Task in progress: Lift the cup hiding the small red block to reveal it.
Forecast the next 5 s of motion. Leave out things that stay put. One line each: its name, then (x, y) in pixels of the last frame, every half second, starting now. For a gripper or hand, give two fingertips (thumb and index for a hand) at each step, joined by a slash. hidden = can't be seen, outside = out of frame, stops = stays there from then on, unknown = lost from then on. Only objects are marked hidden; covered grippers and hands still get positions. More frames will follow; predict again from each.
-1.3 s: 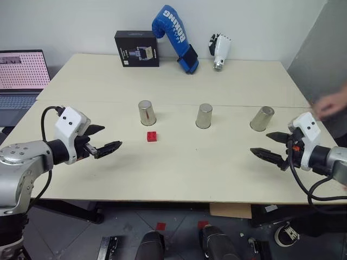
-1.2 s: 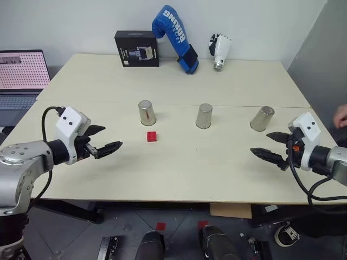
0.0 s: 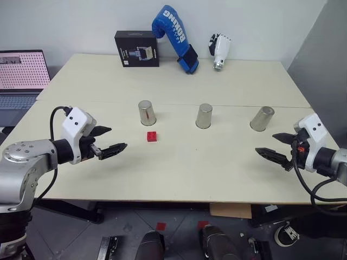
small red block: (152, 136) (152, 136) (152, 136) hidden hidden hidden hidden hidden hidden hidden (201, 125)
metal cup: (147, 113) (147, 113) (147, 113) (152, 112) (161, 111) (170, 109) (185, 116) (200, 123) (198, 123) (206, 117) (219, 108)
metal cup: (204, 116) (204, 116) (204, 116) (193, 118) (174, 121) (156, 123) (152, 120) (150, 118) stops
left gripper: (112, 129)/(127, 145) (112, 129)/(127, 145) (112, 128)/(128, 144) (112, 127)/(128, 143) (113, 126)/(128, 142) (113, 125)/(128, 141) (112, 126)/(128, 141) (114, 129)/(129, 145) (145, 137)/(158, 155) (156, 139)/(169, 157) (154, 136)/(168, 154)
right gripper: (272, 135)/(255, 148) (273, 135)/(255, 148) (273, 135)/(255, 148) (273, 135)/(255, 148) (272, 135)/(255, 148) (272, 134)/(255, 147) (268, 136)/(251, 148) (253, 138)/(237, 149) (218, 125)/(203, 135) (211, 114)/(198, 122) (225, 103)/(211, 111)
hand on the left: outside outside outside outside outside (161, 119)/(146, 126) (188, 91)/(174, 100) (296, 45)/(280, 52) outside outside outside
hand on the right: outside outside (160, 107)/(146, 100) (164, 109)/(150, 102) (170, 112)/(156, 107) (176, 115)/(162, 112) (201, 113)/(185, 108) (241, 104)/(227, 102) (315, 116)/(308, 116) outside outside

